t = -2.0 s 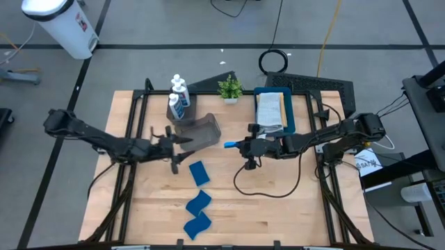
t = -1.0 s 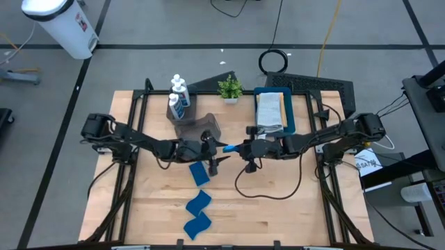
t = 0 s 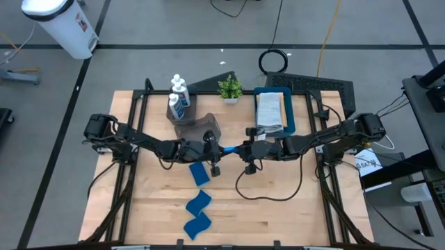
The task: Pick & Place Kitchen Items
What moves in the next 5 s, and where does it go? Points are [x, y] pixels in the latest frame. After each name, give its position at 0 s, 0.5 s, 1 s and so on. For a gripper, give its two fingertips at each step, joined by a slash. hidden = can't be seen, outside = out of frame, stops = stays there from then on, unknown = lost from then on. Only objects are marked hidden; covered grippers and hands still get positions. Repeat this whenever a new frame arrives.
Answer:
light blue sponge: [232, 150] [225, 138] [217, 132] [209, 132] [200, 132] [199, 131] [199, 129] [201, 127] [202, 126] [204, 135] [203, 135]
robot's left gripper: [232, 150]/[232, 151] [225, 139]/[225, 140] [208, 129]/[209, 130] [199, 137]/[200, 138] [198, 134]/[199, 135] [196, 133]/[201, 137] [197, 132]/[202, 137] [197, 126]/[202, 132] [202, 121]/[208, 127] [204, 132]/[208, 138] [208, 143]/[209, 150]
robot's right gripper: [233, 150]/[233, 148] [241, 145]/[243, 137] stops

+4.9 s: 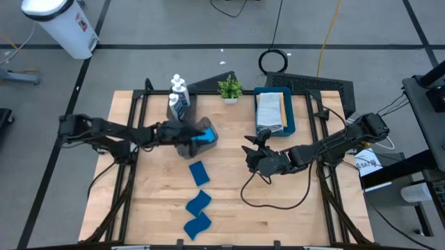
rectangular dark blue sponge: [200, 173] [200, 173] [200, 173] [201, 173] [206, 174] [210, 175] stops
robot's left gripper: [206, 133]/[209, 139] [204, 150]/[206, 158] [205, 155]/[205, 164] [197, 169]/[195, 179] [199, 172]/[197, 181] [217, 158]/[220, 167] [205, 159]/[208, 168] [207, 158]/[210, 166] [213, 173]/[214, 182] [210, 168]/[212, 177] [209, 170]/[209, 172]

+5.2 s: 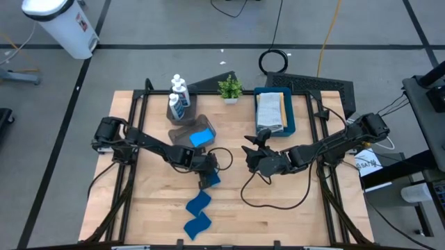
rectangular dark blue sponge: [211, 174] [220, 178] [220, 178] [220, 180] [219, 177] [213, 155] [205, 129] [195, 123] [198, 131] [197, 133] [197, 136]
robot's left gripper: [212, 170]/[212, 171] [221, 170]/[221, 171] [220, 162]/[220, 171] [218, 169]/[218, 174] [218, 169]/[218, 169] [221, 148]/[221, 148] [198, 124]/[198, 124] [186, 120]/[186, 120] [189, 128]/[189, 128] [190, 131]/[191, 132] [189, 132]/[194, 135]

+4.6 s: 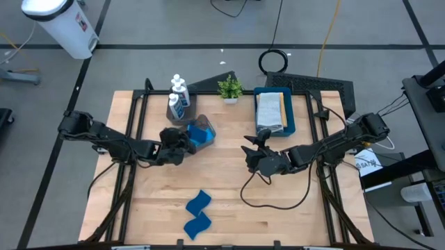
wavy blue sponge: [198, 203] [198, 203] [198, 203] [198, 203] [198, 203] [198, 203] [198, 203] [198, 203] [198, 203] [203, 189] [207, 174]
wavy blue sponge: [197, 225] [197, 225] [197, 225] [197, 225] [197, 225] [197, 225] [197, 225] [197, 225] [197, 225] [207, 208] [216, 191]
translucent grey container: [192, 135] [196, 135] [200, 136] [201, 136] [200, 135] [195, 133] stops
robot's left gripper: [189, 131]/[192, 132] [191, 134]/[196, 137] [196, 139]/[202, 147] [199, 144]/[202, 152] [198, 146]/[202, 154] [199, 145]/[199, 146] [197, 142]/[201, 147] [200, 153]/[202, 162] [198, 208]/[192, 218] [200, 208]/[196, 219] [218, 174]/[217, 184]

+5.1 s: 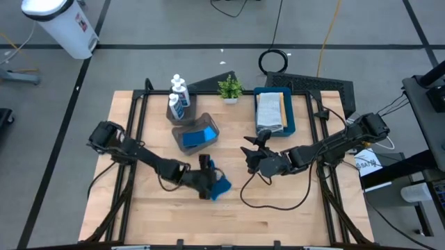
wavy blue sponge: [218, 187] [218, 187] [218, 187] [219, 189] [221, 190] [221, 190] [223, 185] [227, 175] [227, 166] stops
robot's left gripper: [220, 170]/[220, 181] [207, 162]/[208, 174] [191, 145]/[194, 155] [192, 145]/[194, 155] [192, 145]/[194, 155] [192, 145]/[194, 155] [192, 145]/[194, 155] [192, 146]/[194, 155] [192, 146]/[194, 155] [201, 155]/[202, 165] [213, 158]/[214, 168]
robot's right gripper: [241, 146]/[244, 137] [236, 158]/[237, 148] [227, 181]/[226, 172] [222, 180]/[222, 172] [226, 189]/[225, 181] [230, 187]/[229, 183] [231, 184]/[231, 184] [234, 174]/[234, 174] [235, 163]/[235, 163] stops

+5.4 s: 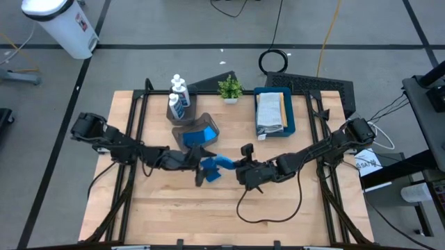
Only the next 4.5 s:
wavy blue sponge: [224, 162] [222, 167] [222, 167] [222, 167] [222, 165] [220, 156] [219, 146] [214, 138] [193, 131] [193, 134]
robot's left gripper: [217, 156]/[220, 169] [218, 157]/[220, 170] [219, 160]/[219, 170] [219, 162]/[219, 168] [219, 163]/[219, 167] [219, 164]/[219, 165] [220, 156]/[220, 157] [208, 138]/[208, 138] [188, 132]/[188, 132] [188, 135]/[188, 136]
robot's right gripper: [233, 163]/[233, 163] [232, 167]/[232, 167] [231, 167]/[231, 167] [231, 167]/[231, 167] [231, 167]/[231, 167] [231, 167]/[231, 166] [233, 173]/[233, 162] [237, 175]/[237, 164] stops

